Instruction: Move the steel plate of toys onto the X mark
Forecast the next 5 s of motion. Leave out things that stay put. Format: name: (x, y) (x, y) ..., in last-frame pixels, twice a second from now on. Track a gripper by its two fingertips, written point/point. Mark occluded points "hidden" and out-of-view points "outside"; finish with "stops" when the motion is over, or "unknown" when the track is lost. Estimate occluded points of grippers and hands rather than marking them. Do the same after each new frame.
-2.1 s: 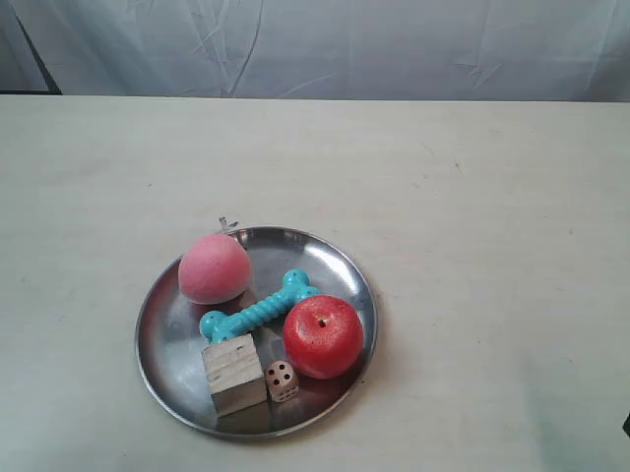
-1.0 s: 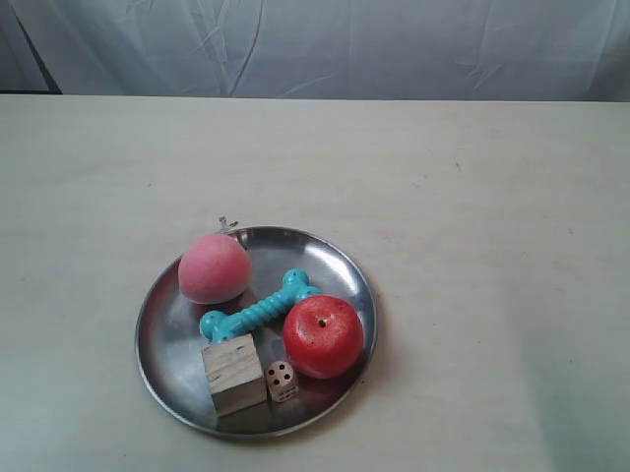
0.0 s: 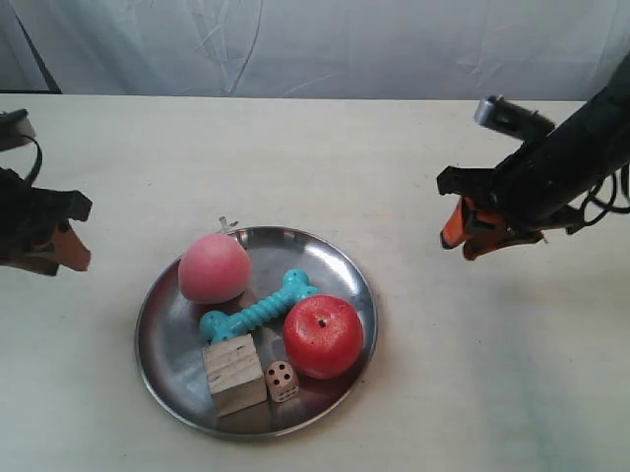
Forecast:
round steel plate: (256, 331) (256, 331) (256, 331) (256, 331) (255, 332) (251, 332) (247, 335) (238, 354) (231, 370) (229, 330) (228, 248)
pink toy peach: (215, 268) (215, 268) (215, 268) (215, 268) (213, 269) (208, 269) (205, 272) (200, 285) (195, 299) (190, 271) (185, 209)
turquoise toy bone: (259, 310) (259, 310) (259, 310) (259, 310) (258, 310) (254, 309) (251, 313) (244, 330) (239, 351) (235, 314) (230, 234)
red toy apple: (323, 336) (323, 336) (323, 336) (323, 336) (318, 338) (308, 340) (305, 344) (295, 368) (288, 396) (287, 352) (283, 253)
wooden cube: (234, 375) (234, 375) (234, 375) (234, 375) (230, 375) (222, 375) (219, 379) (202, 400) (189, 426) (194, 382) (205, 284)
small wooden die: (282, 381) (282, 381) (282, 381) (282, 381) (277, 384) (268, 390) (264, 394) (250, 419) (239, 448) (242, 401) (246, 297)
robot's left gripper: (55, 266)/(85, 261) (101, 302)/(137, 291) (142, 314)/(179, 310) (142, 316)/(180, 311) (141, 318)/(179, 313) (149, 322)/(187, 323) (152, 321)/(163, 322) (139, 338)/(151, 339) (123, 362)/(133, 365) (113, 319)/(120, 321) (136, 241)/(146, 244)
robot's right gripper: (444, 240)/(472, 247) (389, 281)/(421, 288) (383, 284)/(415, 290) (389, 316)/(422, 326) (342, 323)/(376, 329) (332, 326)/(366, 334) (349, 332)/(355, 333) (341, 359)/(347, 361) (338, 389)/(343, 390) (334, 349)/(337, 350) (315, 230)/(317, 231)

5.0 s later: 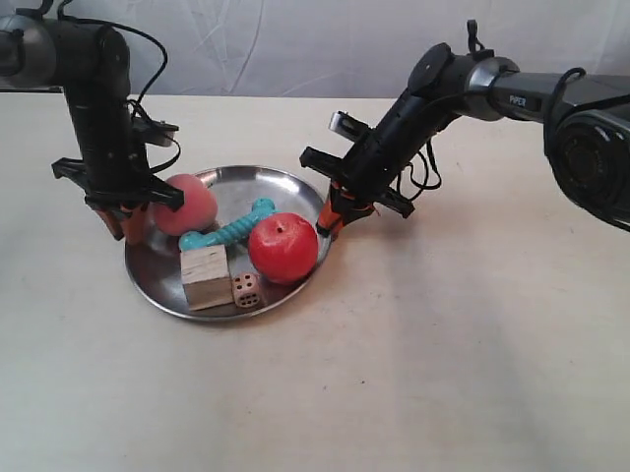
pink toy peach: (185, 205) (181, 193) (165, 195) (184, 192) stops
red toy apple: (282, 247) (276, 247) (259, 237) (263, 240) stops
wooden cube: (206, 277) (201, 269) (192, 266) stops
small wooden die: (246, 290) (239, 284) (229, 280) stops
robot's left gripper: (134, 239)/(144, 242) (124, 218)/(154, 228) (112, 205)/(150, 219) (49, 74)/(50, 74) outside outside outside outside outside outside outside
robot's right gripper: (314, 230)/(317, 231) (294, 221)/(320, 233) (318, 208)/(344, 217) (438, 27)/(439, 27) (539, 46)/(540, 46) (548, 280)/(549, 280) outside outside outside stops

